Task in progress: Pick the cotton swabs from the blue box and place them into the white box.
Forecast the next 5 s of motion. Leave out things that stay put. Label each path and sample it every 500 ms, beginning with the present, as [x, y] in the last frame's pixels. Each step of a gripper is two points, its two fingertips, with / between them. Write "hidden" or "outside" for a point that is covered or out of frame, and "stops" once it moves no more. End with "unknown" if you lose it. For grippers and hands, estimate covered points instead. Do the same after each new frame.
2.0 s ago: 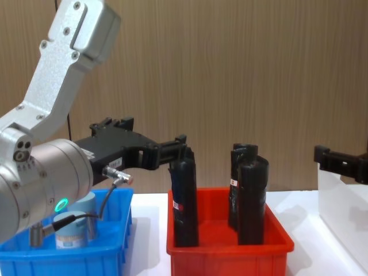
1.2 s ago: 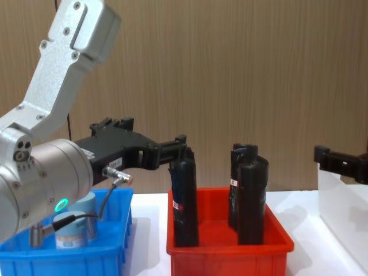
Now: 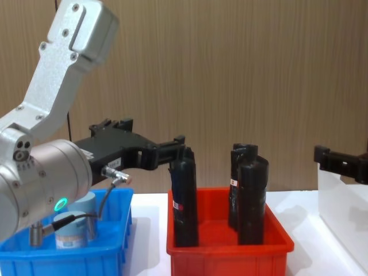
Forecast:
clear cotton swab jar with blue lid: [71, 235] [71, 235] [71, 235] [71, 235] [71, 235] [71, 235] [72, 235] [74, 235] [80, 220] [101, 174] [135, 144]
left gripper: [128, 126]/[181, 147] [101, 144]/[153, 158] [72, 165]/[123, 172] [43, 186]/[95, 187] [41, 200]/[89, 200] [47, 213]/[89, 213] [59, 219]/[91, 220] [62, 219]/[90, 223] [66, 201]/[95, 205] [90, 154]/[115, 158] [126, 123]/[147, 125]

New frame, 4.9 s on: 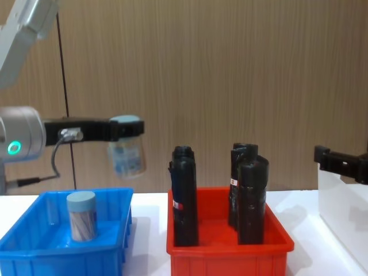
clear cotton swab jar with blue lid: [127, 147] [166, 136] [204, 125] [230, 117] [236, 115] [243, 113] stops
left gripper: [118, 125]/[140, 128] [159, 112]/[178, 114] [201, 99]/[216, 100] [228, 91]/[242, 91] [234, 89]/[248, 89] [240, 87]/[255, 87] stops
right gripper: [319, 155]/[367, 145] [319, 155]/[367, 145] [319, 155]/[367, 145] [310, 155]/[359, 145] [289, 157]/[336, 142] [267, 159]/[313, 140] [249, 156]/[292, 137] [240, 150]/[281, 134] [236, 143]/[270, 131] [232, 137]/[259, 128] [229, 131]/[248, 126]

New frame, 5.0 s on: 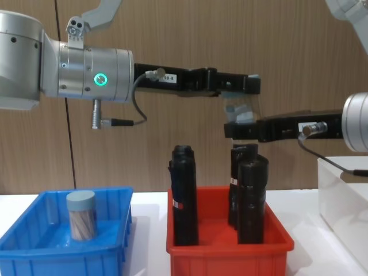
clear cotton swab jar with blue lid: [242, 111] [243, 111] [253, 116] [285, 127] [327, 138] [367, 148] hidden hidden hidden hidden hidden
left gripper: [240, 87]/[256, 86] [232, 89]/[258, 86] [227, 91]/[259, 85] [227, 91]/[259, 85] [227, 91]/[259, 85] [227, 91]/[259, 85] [227, 91]/[259, 85] [227, 91]/[259, 85] [227, 91]/[259, 85] [222, 97]/[255, 94] [207, 109]/[244, 112]
right gripper: [229, 131]/[248, 126] [230, 132]/[248, 128] [240, 137]/[257, 133] [271, 145]/[288, 142] [318, 154]/[328, 150] [364, 163]/[367, 159] outside outside outside outside outside

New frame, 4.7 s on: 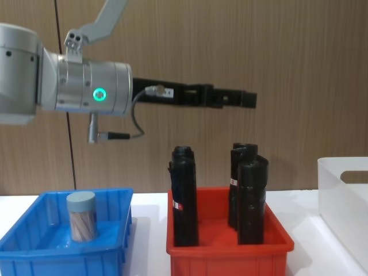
left gripper: [219, 102]/[252, 101] [200, 113]/[238, 119] [182, 125]/[223, 138] [162, 129]/[208, 146] [142, 127]/[192, 147] [131, 126]/[184, 146] stops
right gripper: outside outside [319, 155]/[367, 145] [319, 155]/[367, 145] [319, 155]/[367, 145] [316, 156]/[367, 146] [299, 160]/[349, 151] [279, 165]/[325, 157] [263, 170]/[305, 162] [252, 172]/[290, 165] [242, 175]/[275, 168]

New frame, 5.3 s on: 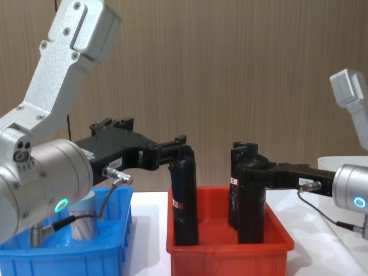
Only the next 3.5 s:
black garbage bag roll: [252, 204] [250, 205] [249, 183] [275, 135] [332, 103] hidden hidden hidden
right gripper: [239, 174]/[263, 167] [238, 172]/[257, 167] [237, 147]/[257, 141] [264, 98]/[283, 93] [319, 65]/[339, 60] outside outside outside

